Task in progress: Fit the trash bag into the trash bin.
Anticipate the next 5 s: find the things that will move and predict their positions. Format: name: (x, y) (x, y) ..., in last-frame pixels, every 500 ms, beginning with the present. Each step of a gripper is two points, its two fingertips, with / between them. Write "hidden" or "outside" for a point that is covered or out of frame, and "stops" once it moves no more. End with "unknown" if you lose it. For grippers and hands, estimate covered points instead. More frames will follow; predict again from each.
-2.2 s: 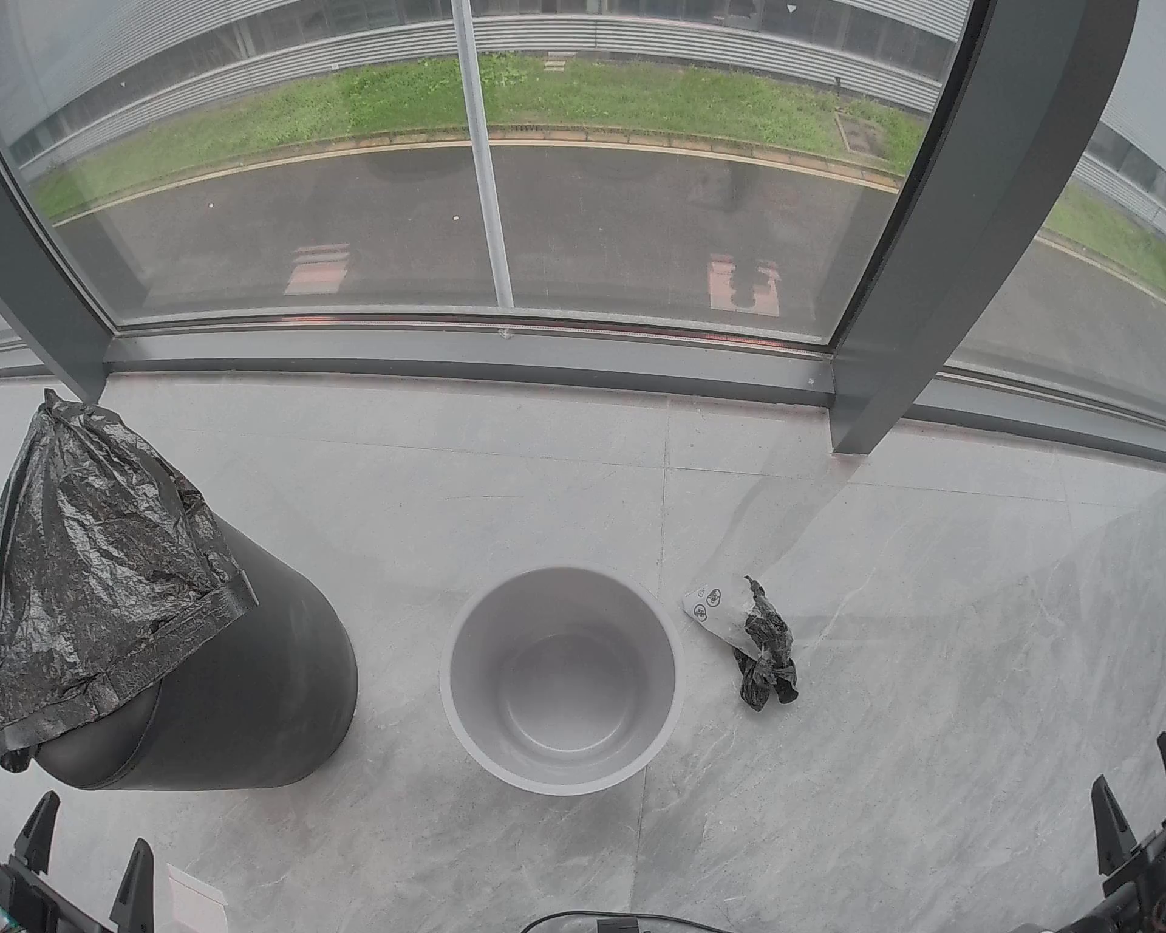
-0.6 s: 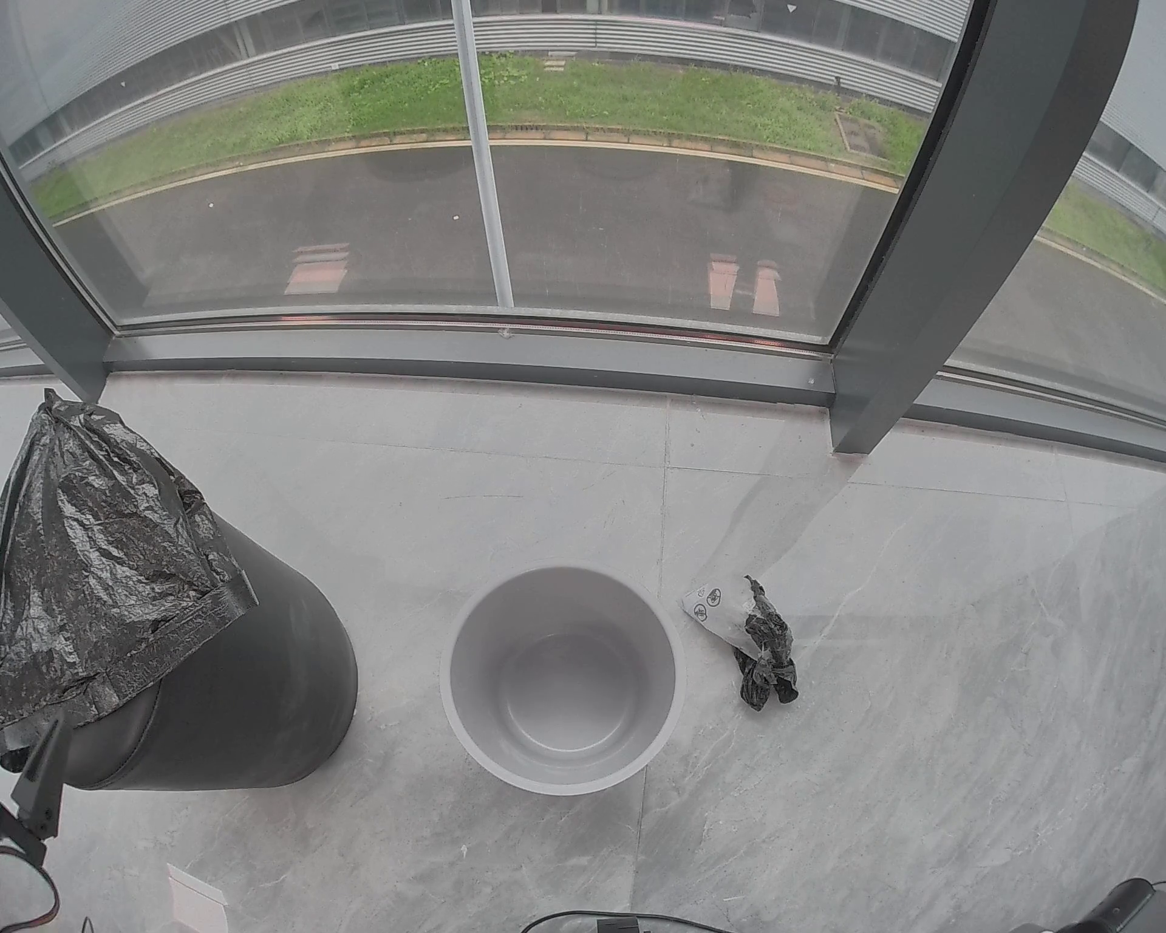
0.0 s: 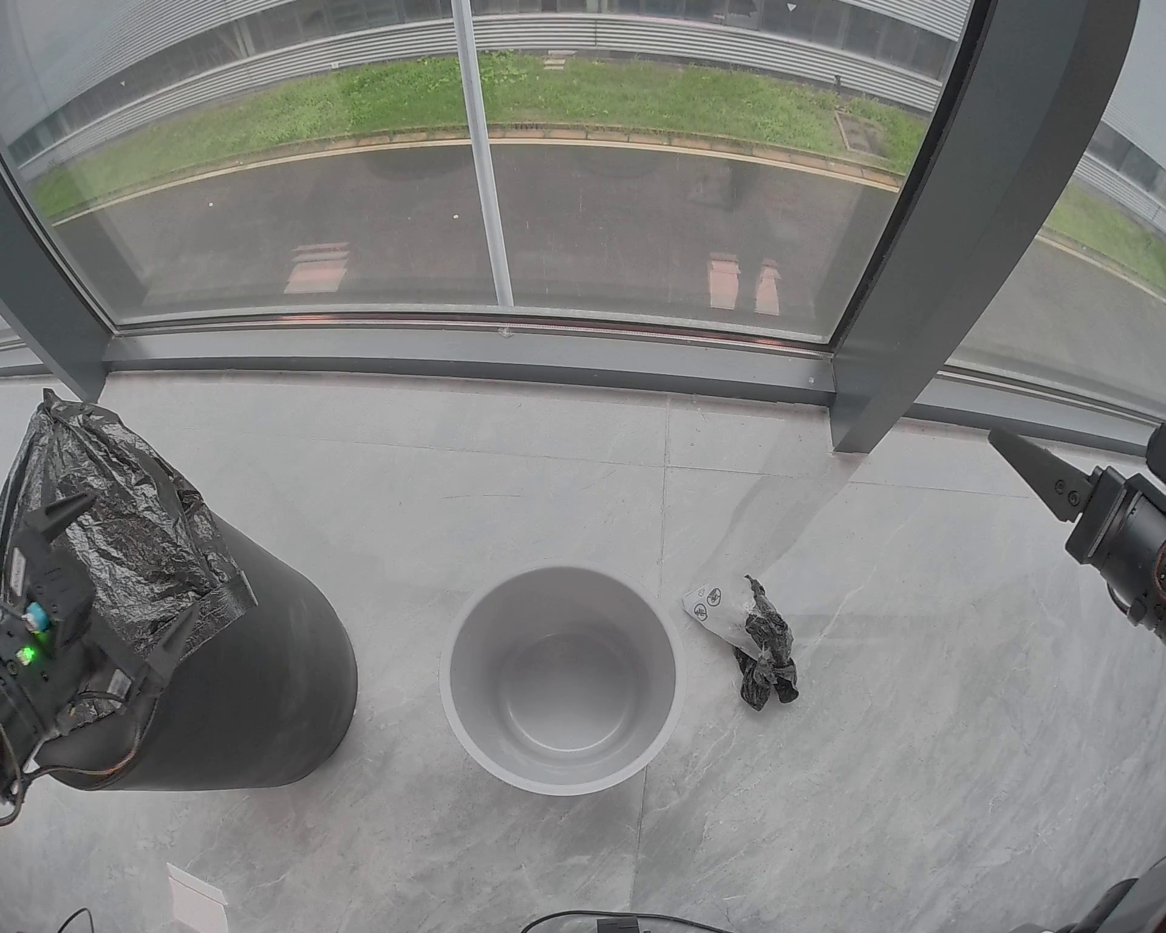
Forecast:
black trash bag: (102, 576) (102, 576) (102, 576) (102, 576) (102, 574) (100, 567) (98, 560) (94, 551) (93, 533) (99, 506) (161, 409)
robot's left gripper: (109, 506)/(201, 610) (196, 543)/(285, 647) (204, 575)/(289, 678) (157, 564)/(248, 661) (132, 567)/(223, 657) (136, 502)/(230, 576) (156, 502)/(248, 573) (190, 514)/(194, 517) (156, 379)/(161, 380) (158, 329)/(161, 326) (228, 252)/(228, 245)
robot's right gripper: (995, 436)/(1039, 459) (958, 467)/(1010, 487) (948, 479)/(1002, 498) (950, 480)/(1004, 499) (951, 480)/(1005, 501) (944, 479)/(1000, 499) (938, 486)/(994, 505) (938, 488)/(994, 508) (936, 501)/(992, 518) (928, 517)/(985, 530) (840, 528)/(906, 525)

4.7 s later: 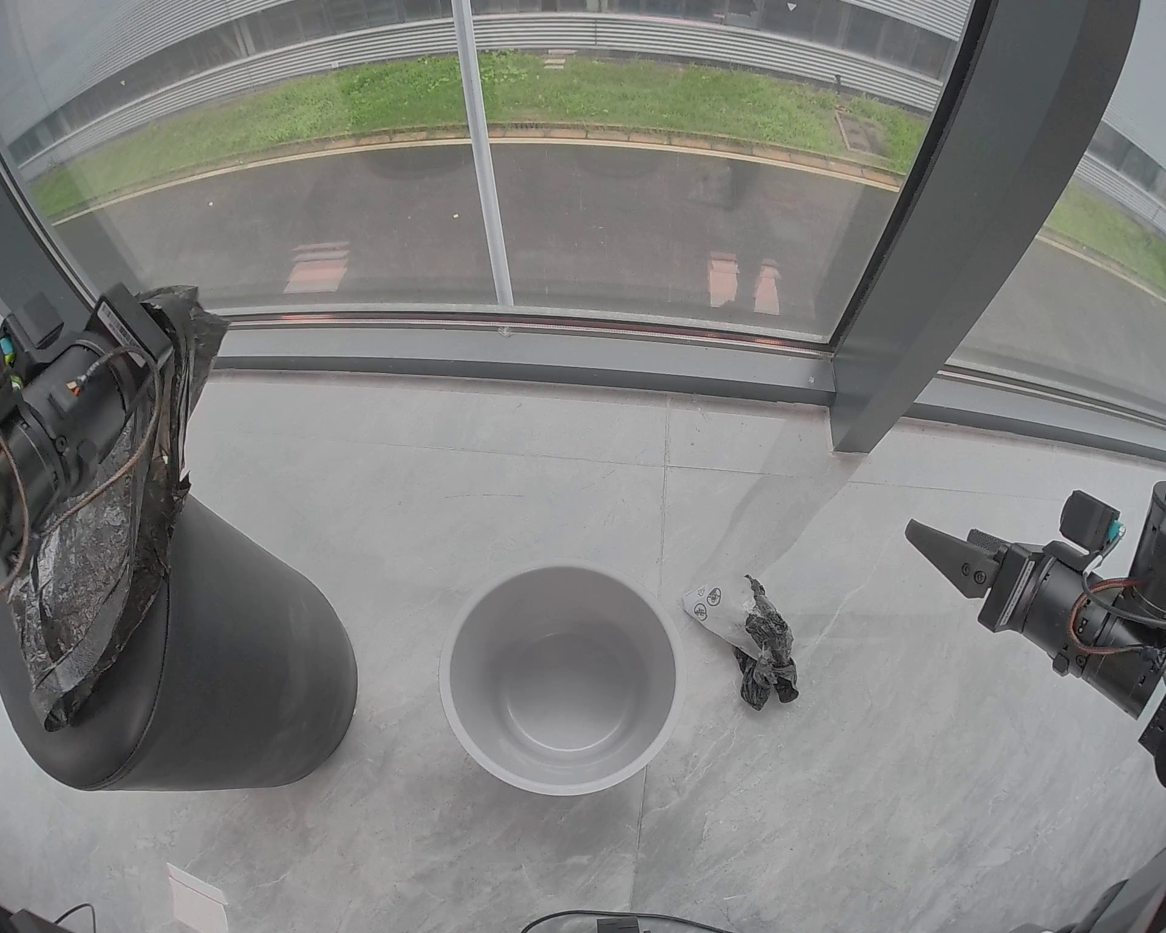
black trash bag: (113, 488) (193, 355) (310, 301) (327, 301) (331, 301) (310, 297) (306, 302) (362, 410) (463, 609) (528, 743) (561, 796)
robot's left gripper: (193, 325)/(196, 321) (227, 158)/(226, 149) (286, 45)/(283, 34) (331, 43)/(329, 32) (329, 46)/(326, 34) (309, 39)/(306, 27) (302, 48)/(299, 36) (305, 151)/(302, 139) (315, 435)/(312, 427) (357, 712)/(356, 710) (402, 798)/(402, 796)
robot's right gripper: (911, 531)/(969, 538) (761, 535)/(842, 523) (566, 661)/(693, 604) (391, 687)/(540, 636) (383, 632)/(520, 593) (372, 587)/(504, 551) (445, 563)/(450, 561) (524, 664)/(529, 661) (668, 769)/(671, 766) (722, 814)/(724, 812) (752, 873)/(754, 871)

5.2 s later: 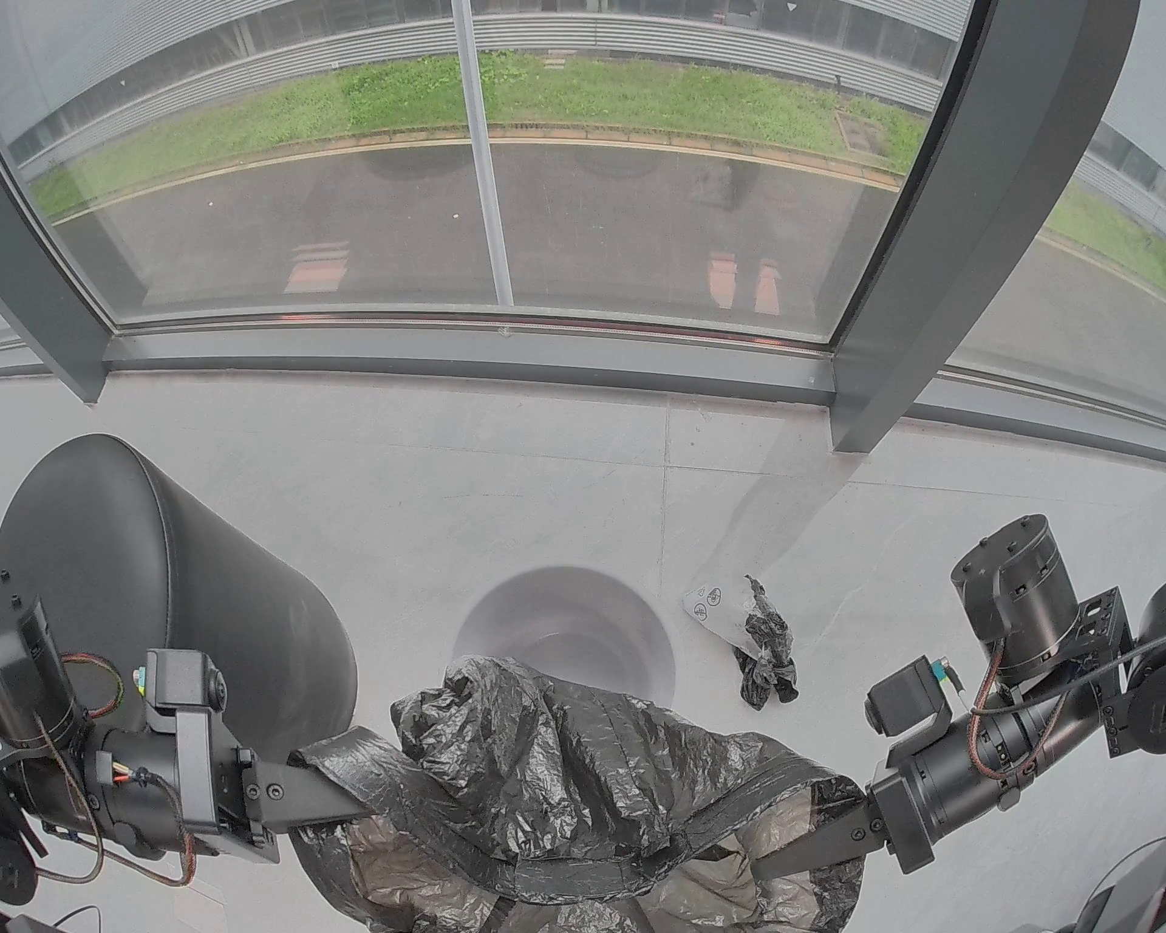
black trash bag: (574, 811) (567, 770) (561, 730) (539, 700) (520, 669) (504, 647) (498, 659) (497, 657) (519, 686) (546, 726) (546, 724)
robot's left gripper: (421, 804)/(422, 802) (479, 754)/(480, 752) (487, 708)/(488, 705) (439, 630)/(440, 627) (415, 587)/(416, 583) (399, 558)/(399, 555) (396, 590)/(396, 587) (403, 591)/(403, 588) (426, 637)/(427, 634) (453, 706)/(454, 703) (455, 697)/(456, 694)
robot's right gripper: (758, 872)/(759, 870) (722, 809)/(724, 808) (653, 742)/(655, 741) (619, 700)/(621, 700) (614, 644)/(617, 644) (593, 636)/(596, 636) (589, 678)/(592, 677) (589, 674)/(592, 674) (622, 725)/(625, 724) (653, 769)/(656, 768) (655, 762)/(657, 762)

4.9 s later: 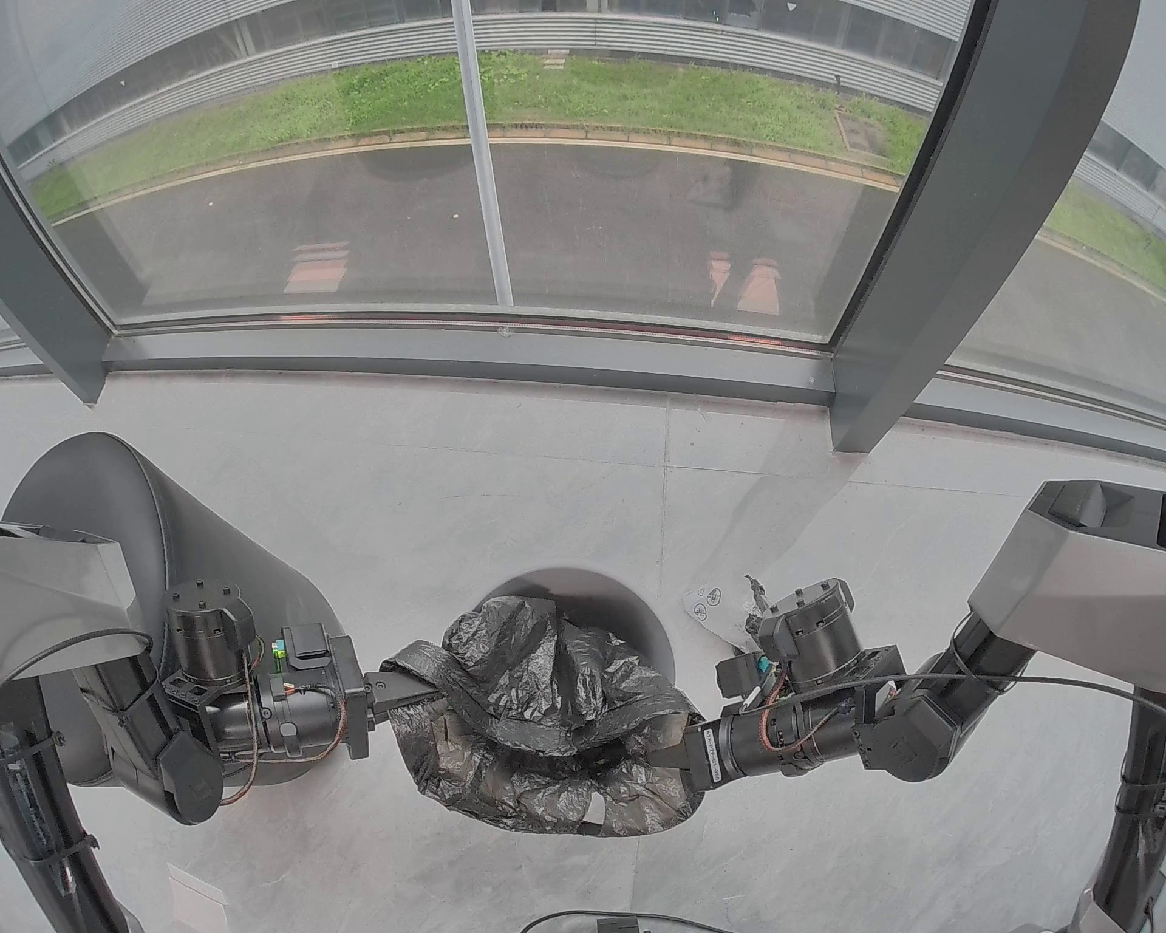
black trash bag: (545, 723) (552, 725) (561, 727) (561, 721) (558, 713) (556, 705) (547, 698) (539, 690) (535, 688) (535, 687) (543, 679)
robot's left gripper: (453, 694)/(454, 691) (468, 689)/(469, 686) (478, 701)/(481, 700) (495, 700)/(499, 700) (495, 688)/(499, 687) (493, 650)/(497, 650) (469, 599)/(473, 598) stops
robot's right gripper: (652, 761)/(655, 760) (658, 766)/(661, 765) (657, 763)/(660, 762) (659, 754)/(661, 754) (641, 768)/(706, 740) (641, 723)/(715, 678) (538, 746)/(622, 690) (540, 748)/(620, 692) (545, 732)/(620, 679) (582, 695)/(585, 693) (597, 652)/(601, 650)

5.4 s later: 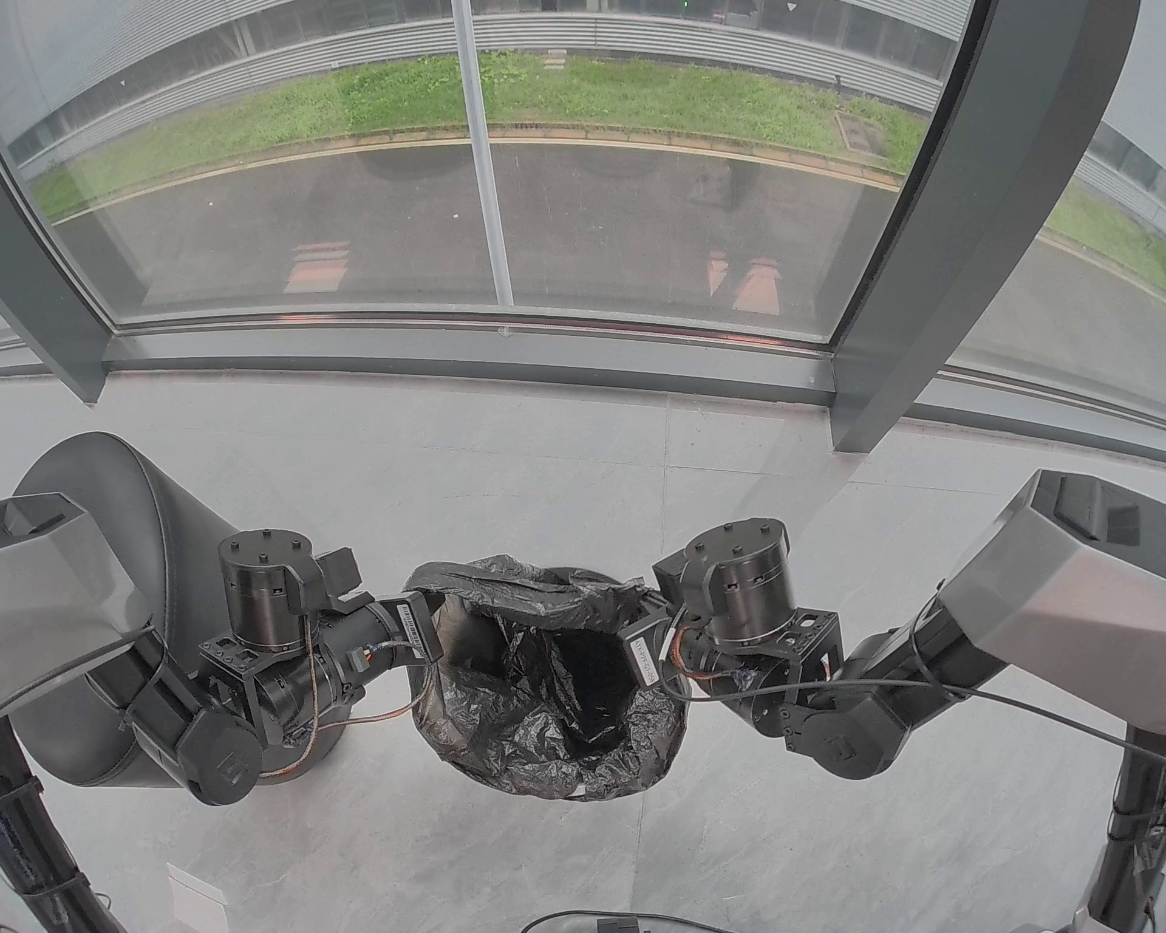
robot's left gripper: (440, 600)/(444, 599) (444, 581)/(448, 581) (446, 576)/(450, 576) (414, 581)/(484, 572) (394, 578)/(471, 574) (383, 587)/(457, 584) (379, 595)/(452, 592) (375, 612)/(446, 608) (380, 623)/(451, 620) (380, 625)/(450, 621) (381, 600)/(454, 595)
robot's right gripper: (646, 599)/(650, 597) (656, 563)/(660, 562) (659, 559)/(662, 557) (655, 565)/(658, 563) (654, 563)/(658, 561) (652, 552)/(656, 551) (659, 561)/(662, 559) (656, 567)/(660, 565) (658, 570)/(662, 568) (619, 574)/(705, 542) (604, 566)/(694, 532)

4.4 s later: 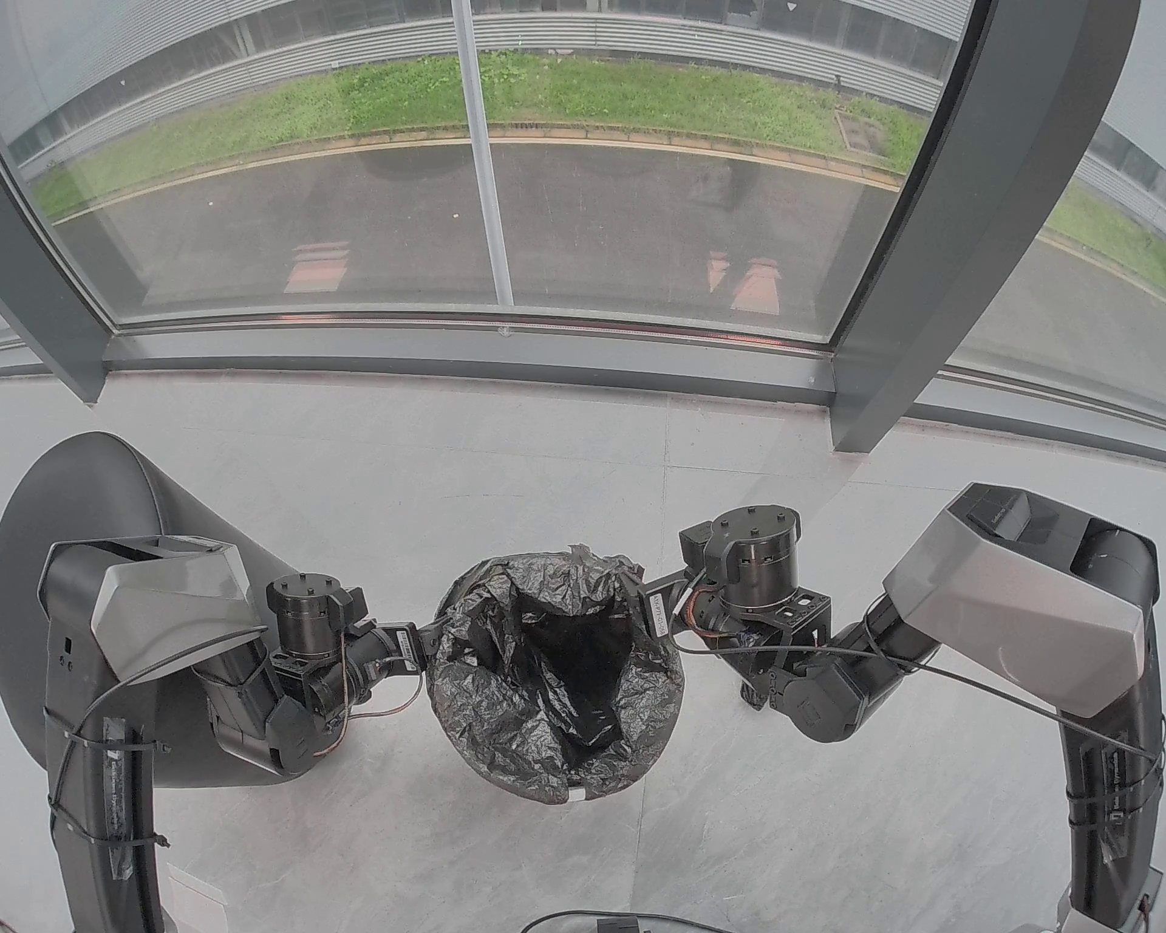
robot's left gripper: (381, 627)/(451, 624) (382, 606)/(454, 602) (385, 608)/(463, 606) (410, 659)/(489, 668) (391, 668)/(470, 681) (382, 675)/(461, 691) (399, 659)/(479, 665) (427, 621)/(515, 628) stops
robot's right gripper: (625, 576)/(699, 548) (611, 565)/(700, 533) (576, 621)/(666, 578) (600, 629)/(685, 591) (621, 627)/(703, 592) (639, 644)/(719, 608) (638, 654)/(719, 616) (597, 650)/(684, 606) (557, 610)/(644, 569) (568, 603)/(649, 566) (571, 616)/(652, 578)

